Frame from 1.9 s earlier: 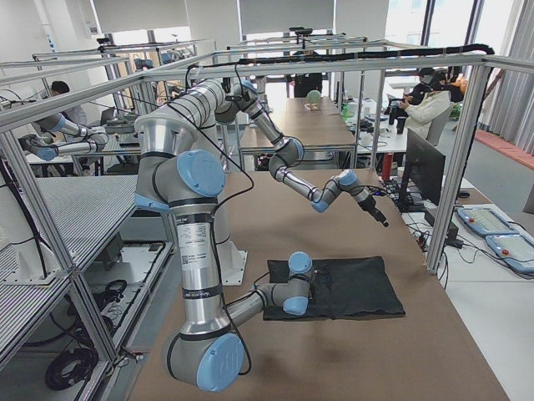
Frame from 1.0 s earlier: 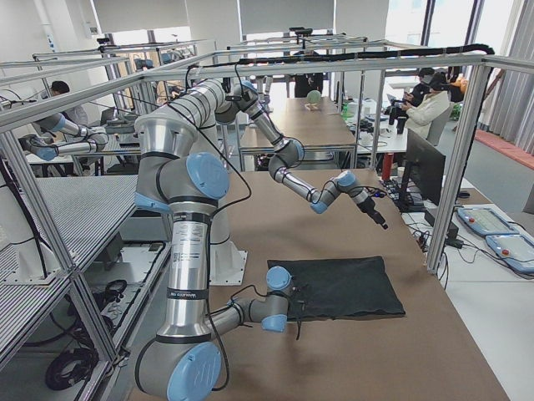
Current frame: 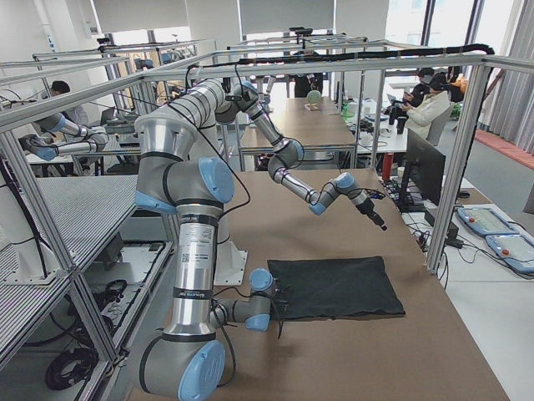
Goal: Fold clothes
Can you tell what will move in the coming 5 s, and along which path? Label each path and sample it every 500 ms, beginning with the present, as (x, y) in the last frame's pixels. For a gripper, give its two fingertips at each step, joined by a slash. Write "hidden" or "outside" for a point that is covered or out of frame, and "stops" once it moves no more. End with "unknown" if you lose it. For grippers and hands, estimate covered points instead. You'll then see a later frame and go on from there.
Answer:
left gripper: (270, 319)/(270, 314) (271, 314)/(272, 312) (274, 308)/(275, 307) (278, 302)/(278, 300) (278, 299)/(278, 297) (277, 296)/(278, 294) (277, 294)/(278, 292) (277, 294)/(278, 292) (277, 295)/(278, 293) (275, 294)/(276, 292) (272, 293)/(273, 291)
right gripper: (384, 231)/(386, 228) (385, 231)/(387, 228) (385, 230)/(387, 227) (385, 229)/(387, 226) (350, 235)/(354, 233) (312, 241)/(317, 240) (290, 247)/(295, 246) (282, 252)/(286, 251) (274, 256)/(278, 255) (272, 256)/(275, 255) (271, 254)/(274, 254)

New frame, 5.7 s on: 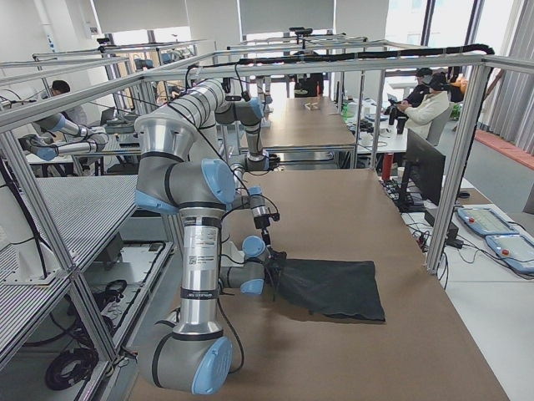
black garment: (325, 287) (325, 288) (325, 289) (325, 290) (331, 292) (336, 293) (340, 294) stops
left gripper: (268, 291)/(269, 289) (277, 290)/(278, 288) (287, 289)/(288, 287) (297, 288)/(298, 287) (310, 290)/(311, 288) (322, 291)/(323, 289) (332, 292)/(334, 290) (336, 294)/(339, 292) (340, 296)/(344, 293) (332, 290)/(337, 288) (324, 283)/(328, 282)
right gripper: (270, 252)/(272, 252) (286, 246)/(288, 246) (303, 241)/(304, 240) (317, 236)/(318, 235) (320, 236)/(321, 235) (323, 236)/(324, 235) (327, 235)/(329, 234) (333, 235)/(338, 233) (340, 235)/(346, 232) (347, 223)/(354, 221) (355, 211)/(361, 209)

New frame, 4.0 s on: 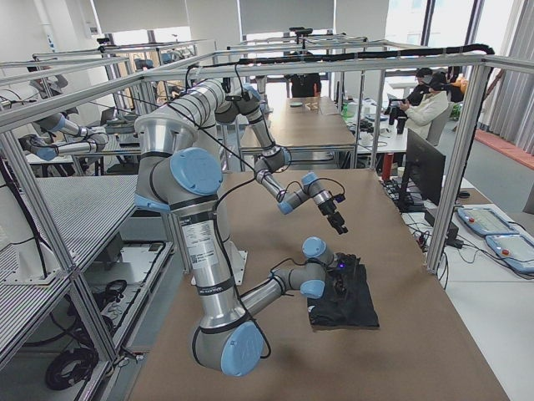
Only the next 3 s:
left gripper: (340, 296)/(345, 293) (332, 289)/(336, 287) (324, 283)/(328, 282) (341, 292)/(345, 290) (369, 305)/(372, 302) (391, 315)/(394, 312) (435, 338)/(439, 331)
right gripper: (340, 235)/(347, 232) (348, 222)/(355, 220) (355, 211)/(361, 209) (355, 212)/(362, 210) (356, 214)/(364, 212) (359, 213)/(366, 211) (368, 193)/(373, 191)

